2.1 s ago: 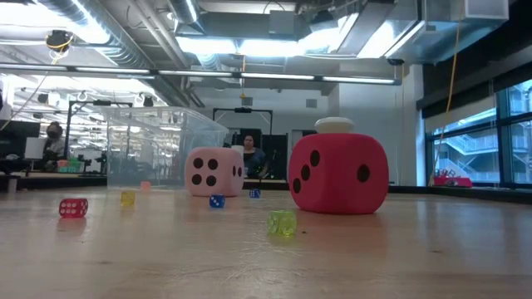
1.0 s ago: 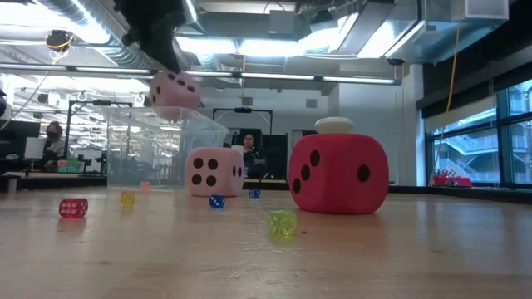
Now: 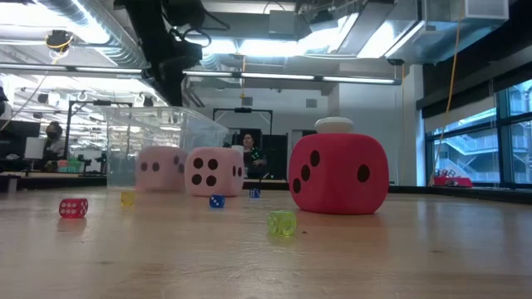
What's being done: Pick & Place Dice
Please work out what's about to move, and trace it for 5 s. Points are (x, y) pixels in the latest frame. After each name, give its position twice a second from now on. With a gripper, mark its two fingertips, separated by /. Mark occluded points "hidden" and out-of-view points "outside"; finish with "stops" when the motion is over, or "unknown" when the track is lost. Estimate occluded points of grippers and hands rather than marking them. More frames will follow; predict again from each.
robot's left gripper: (181, 108)/(181, 108) (184, 64)/(184, 64) (177, 72)/(178, 71) (183, 64)/(185, 49) (210, 6)/outside outside outside outside outside outside outside
robot's right gripper: outside outside outside outside outside outside outside outside (367, 23)/(324, 31) (363, 95)/(328, 89) (363, 136)/(328, 122)

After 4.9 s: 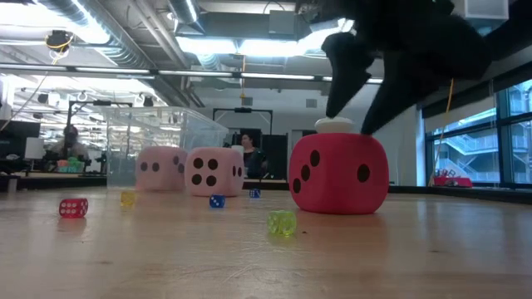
large red die: (338, 174) (338, 174) (333, 171) (332, 170) (332, 131) (330, 84) (330, 139) (302, 123) (271, 97) (258, 85) (241, 55)
robot's left gripper: outside outside outside outside outside outside outside (185, 57)/(186, 45) (188, 71)/(186, 50) (214, 57)/(202, 19) (221, 53)/(209, 12)
robot's right gripper: (361, 132)/(328, 118) (354, 159)/(316, 137) (342, 184)/(316, 163) (341, 178)/(321, 162) (335, 105)/(333, 106) (335, 43)/(335, 44) (338, 117)/(338, 117) (312, 89)/(312, 89) (282, 67)/(282, 68) (276, 61)/(276, 61) (262, 39)/(262, 39)

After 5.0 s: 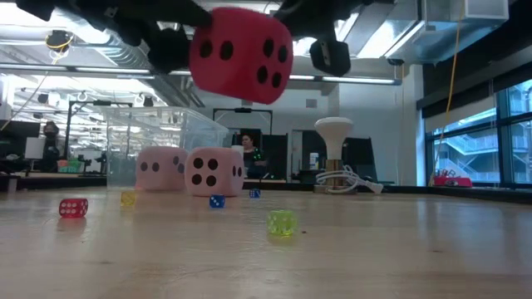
large red die: (241, 55) (239, 42) (248, 31) (256, 23) (223, 118) (212, 166) (217, 170) stops
robot's left gripper: (221, 53)/(209, 12) (223, 43)/(205, 2) (228, 30)/outside (229, 12)/outside outside outside (204, 21)/(202, 16) (229, 87)/(229, 71) (246, 118)/(246, 114) (237, 127)/(237, 129) (228, 152)/(227, 165)
robot's right gripper: (262, 39)/(262, 39) (255, 30)/(255, 30) (247, 15)/(247, 15) (246, 12)/(246, 12) (248, 8)/(248, 8) (252, 12)/(252, 12) outside outside outside outside outside

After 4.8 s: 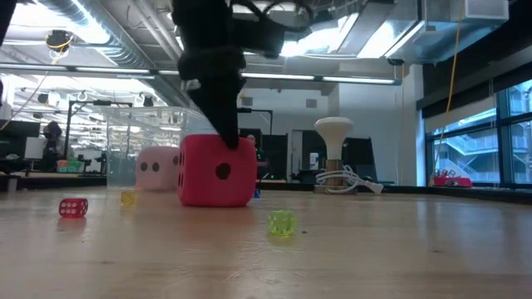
large red die: (217, 170) (217, 170) (217, 170) (216, 166) (217, 147) (228, 104) (218, 52) (172, 67) (160, 105) (155, 115) (152, 117)
robot's left gripper: (231, 138)/(230, 146) (198, 187)/(188, 210) (196, 195)/(190, 207) (211, 171)/(208, 180) (231, 110)/(231, 110) (231, 73)/(231, 73) (224, 19)/(224, 19) (171, 53)/(171, 53) (167, 90)/(167, 90) (172, 94)/(172, 94) (172, 95)/(172, 95)

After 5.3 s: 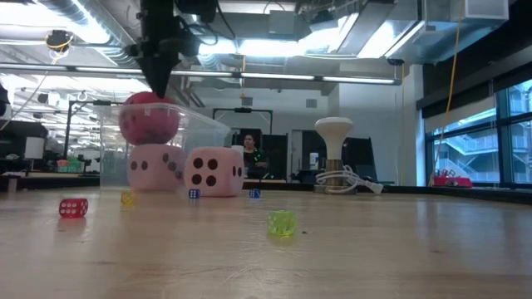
robot's left gripper: (157, 95)/(160, 95) (150, 95)/(159, 95) (159, 83)/(170, 81) (169, 40)/(176, 28) outside (169, 50)/(156, 35) (121, 120)/(94, 111) (103, 120)/(77, 109) (106, 138)/(70, 131) (87, 185)/(51, 183) (82, 206)/(44, 207)

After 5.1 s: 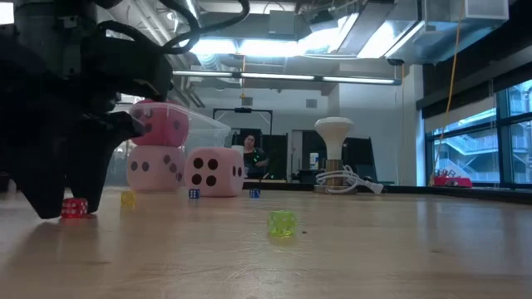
large pink die: (155, 168) (155, 168) (155, 168) (155, 168) (155, 168) (155, 168) (155, 168) (155, 168) (154, 168) (146, 167) (143, 167)
large red die: (158, 124) (158, 124) (158, 124) (158, 124) (158, 124) (158, 124) (158, 124) (158, 124) (157, 123) (150, 122) (146, 121)
small red die: (73, 208) (78, 208) (84, 207) (204, 129) (229, 35) (165, 61) (141, 84) (129, 99) (121, 120) (114, 175) (113, 186)
clear plastic bin: (160, 147) (160, 147) (160, 147) (160, 147) (160, 147) (160, 147) (160, 147) (160, 147) (157, 147) (138, 146) (135, 145)
robot's left gripper: (83, 206)/(45, 207) (72, 207)/(54, 207) (59, 207)/(57, 207) (201, 124)/(201, 123) (236, 19)/(236, 18) (158, 65)/(159, 64) (134, 94)/(135, 94) (125, 102)/(125, 102) (119, 111)/(119, 111) (117, 110)/(117, 110) (115, 109)/(118, 109)

